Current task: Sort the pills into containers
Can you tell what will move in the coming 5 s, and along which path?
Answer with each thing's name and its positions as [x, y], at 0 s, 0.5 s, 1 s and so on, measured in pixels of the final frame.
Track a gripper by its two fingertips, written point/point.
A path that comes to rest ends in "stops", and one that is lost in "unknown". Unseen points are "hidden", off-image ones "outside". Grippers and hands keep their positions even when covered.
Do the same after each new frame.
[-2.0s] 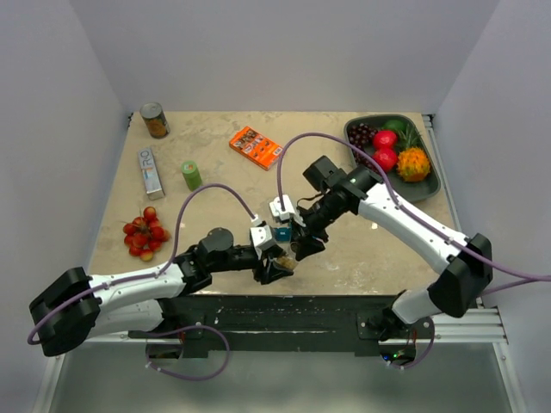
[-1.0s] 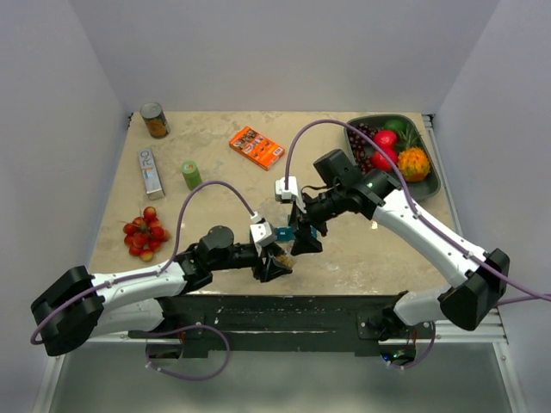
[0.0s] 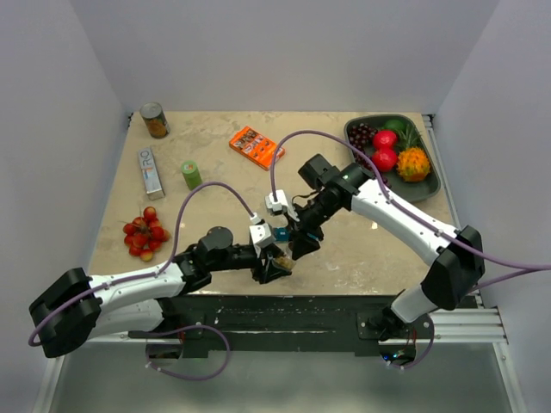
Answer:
small round bottle cap: [294, 247] [294, 250] [294, 250] [294, 250] [293, 249] [291, 247] [293, 247] [296, 242] [298, 229] [348, 230] [350, 236]
robot's right gripper: [293, 257]/[289, 245] [297, 259]/[289, 247] [297, 259]/[289, 247] [293, 260]/[283, 235] [291, 257]/[286, 232] [294, 256]/[291, 235] [295, 257]/[291, 245] [299, 256]/[291, 244] [301, 240]/[295, 226] [343, 231]/[348, 221] [346, 244]/[355, 230]

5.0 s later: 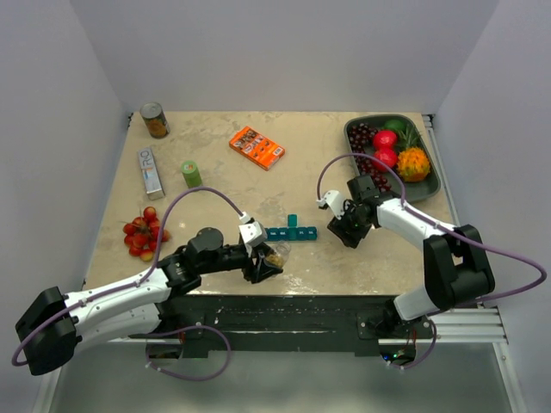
clear pill bottle: [277, 255] [278, 258] [281, 263] [285, 266] [286, 266] [288, 265] [287, 266] [286, 264] [284, 262] stops
robot's left gripper: [276, 254]/[282, 269] [278, 256]/[284, 271] [283, 260]/[288, 275] [288, 260]/[292, 275] [287, 261]/[292, 277] [287, 254]/[294, 277] [289, 257]/[296, 281] [292, 264]/[296, 278] [289, 259]/[293, 274] stops
robot's right gripper: [346, 244]/[355, 230] [336, 239]/[342, 212] [306, 262]/[292, 232] [297, 265]/[287, 247] [295, 264]/[290, 253] [295, 265]/[289, 255] [294, 265]/[288, 255] [295, 264]/[289, 254] [292, 260]/[286, 250] [295, 256]/[289, 246] [296, 255]/[291, 245]

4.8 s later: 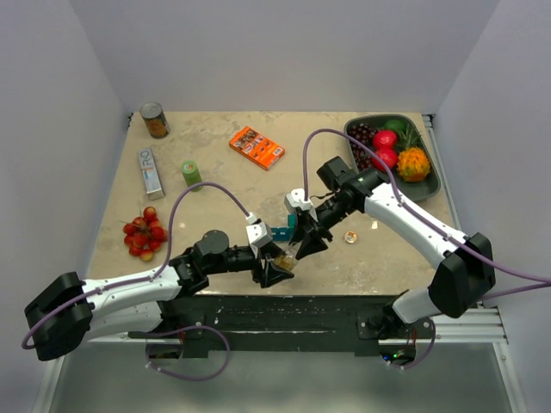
clear pill bottle: [287, 259] [287, 258] [279, 253] [258, 235] [240, 223] [250, 222] [263, 228] [269, 233] [270, 238] [270, 243] [272, 243]
robot's left gripper: [288, 255]/[294, 274] [290, 255]/[296, 272] [286, 255]/[291, 270] [260, 225]/[269, 241] [251, 211]/[259, 231] [251, 208]/[259, 224] [273, 244]/[275, 254] [274, 213]/[279, 233] [265, 238]/[270, 256] [265, 241]/[269, 258] [269, 243]/[273, 259]
robot's right gripper: [296, 256]/[290, 245] [296, 255]/[291, 244] [302, 263]/[289, 236] [327, 234]/[331, 204] [329, 221]/[340, 193] [330, 220]/[341, 194] [330, 221]/[341, 195] [330, 221]/[341, 195] [332, 222]/[342, 195] stops

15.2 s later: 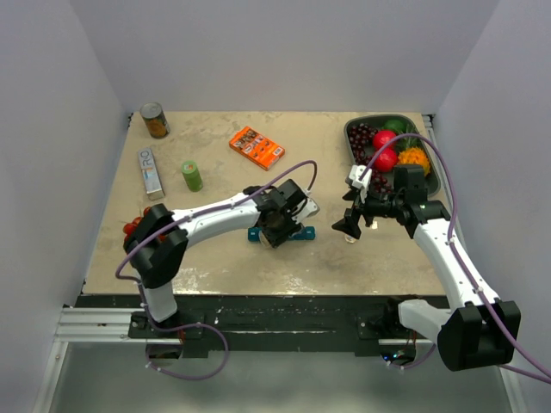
clear pill bottle: [274, 236] [251, 208] [261, 217] [268, 235] [277, 232] [278, 236] [276, 238] stops
robot's left gripper: [270, 231]/[278, 244] [253, 201]/[264, 217] [263, 211]/[272, 227] [265, 235]/[274, 247] [270, 235]/[279, 245] stops

